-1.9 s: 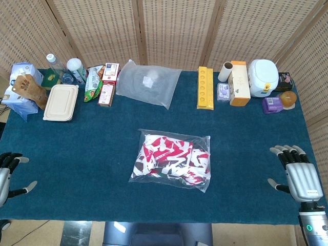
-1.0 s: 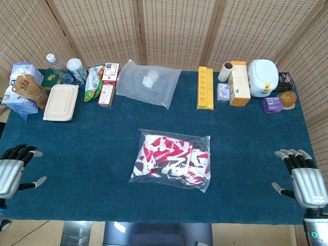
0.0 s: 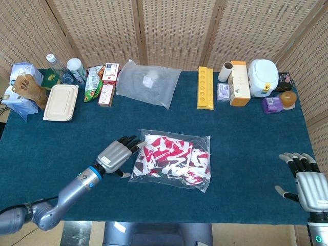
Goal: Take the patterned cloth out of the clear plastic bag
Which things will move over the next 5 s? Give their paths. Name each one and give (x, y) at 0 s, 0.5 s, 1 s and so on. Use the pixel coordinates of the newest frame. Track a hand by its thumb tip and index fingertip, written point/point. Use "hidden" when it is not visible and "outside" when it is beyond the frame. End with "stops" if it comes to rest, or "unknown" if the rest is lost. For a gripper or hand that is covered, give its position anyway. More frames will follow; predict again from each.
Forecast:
clear plastic zip bag: (172, 160) (176, 157) (178, 152) (177, 152) (177, 152) (178, 153) (181, 156) (181, 146) (174, 151) (168, 157) (172, 159)
red and white patterned cloth: (172, 159) (178, 156) (180, 151) (182, 153) (182, 153) (183, 153) (186, 156) (191, 146) (186, 151) (178, 158) (184, 160)
left robot hand: (130, 175)/(147, 143) (144, 161)/(162, 131) (152, 147)/(170, 116) (149, 151)/(172, 120) (158, 155)/(182, 129) (168, 157)/(190, 138) (176, 158)/(190, 144) (179, 150)/(186, 130) (165, 155)/(174, 133) (154, 161)/(166, 138) (160, 163)/(172, 140)
right robot hand: (275, 186)/(279, 156) (281, 189)/(286, 159) (285, 190)/(292, 160) (284, 189)/(290, 159) (289, 190)/(296, 160) (292, 192)/(300, 161) (290, 191)/(298, 161) (285, 188)/(293, 158) (275, 174)/(280, 146) (258, 167)/(259, 146) (238, 172)/(236, 151)

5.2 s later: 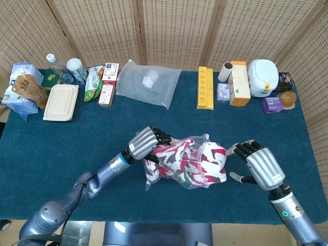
clear plastic zip bag: (174, 160) (182, 162) (184, 161) (184, 160) (182, 157) (180, 156) (180, 156) (184, 157) stops
left robot hand: (162, 164)/(174, 140) (168, 164)/(181, 141) (170, 164)/(183, 140) (170, 163)/(182, 140) (169, 161)/(180, 138) (167, 160)/(178, 137) (168, 161)/(183, 135) (171, 163)/(194, 130) (163, 160)/(181, 127) (145, 160)/(163, 133) (137, 157)/(157, 137)
right robot hand: (230, 174)/(227, 153) (219, 174)/(214, 155) (215, 172)/(210, 155) (212, 170)/(207, 155) (212, 167)/(208, 153) (212, 164)/(208, 151) (212, 163)/(209, 151) (213, 163)/(210, 151) (218, 161)/(215, 150) (221, 161)/(219, 150) (221, 161)/(219, 150)

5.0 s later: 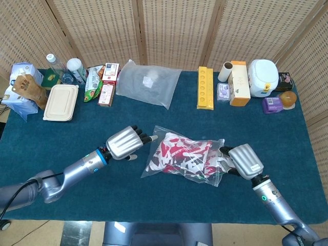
clear plastic zip bag: (184, 157) (183, 158) (183, 158) (183, 158) (184, 158) (184, 157) (181, 157) (175, 156) (162, 155) (139, 153) (115, 151)
red and white patterned cloth: (188, 157) (187, 157) (187, 157) (187, 158) (188, 158) (189, 158) (188, 158) (188, 158) (193, 157) (197, 154) (200, 154)
left robot hand: (137, 157)/(157, 137) (135, 171)/(154, 155) (142, 178)/(154, 153) (144, 156)/(159, 132) (150, 148)/(164, 125) (158, 148)/(169, 129) (155, 146)/(162, 135) (148, 145)/(154, 134) (130, 145)/(135, 135) (103, 145)/(108, 134) (78, 143)/(81, 130)
right robot hand: (221, 161)/(219, 150) (219, 163)/(216, 151) (219, 165)/(216, 152) (220, 165)/(218, 153) (222, 165)/(220, 152) (224, 164)/(221, 152) (224, 164)/(221, 152) (225, 163)/(222, 151) (231, 161)/(228, 149) (238, 157)/(235, 146) (239, 155)/(237, 143)

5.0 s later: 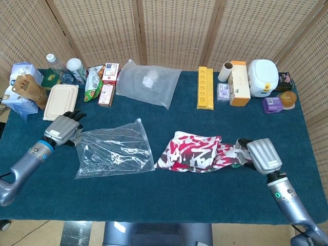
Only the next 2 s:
red and white patterned cloth: (200, 154) (206, 160) stops
left robot hand: (78, 143)/(81, 130) (96, 147)/(94, 116) (72, 152)/(63, 119) (39, 183)/(22, 152) (31, 196)/(12, 166)
right robot hand: (239, 155)/(237, 143) (241, 172)/(238, 133) (253, 167)/(261, 133) (258, 171)/(270, 142) (265, 178)/(277, 150)

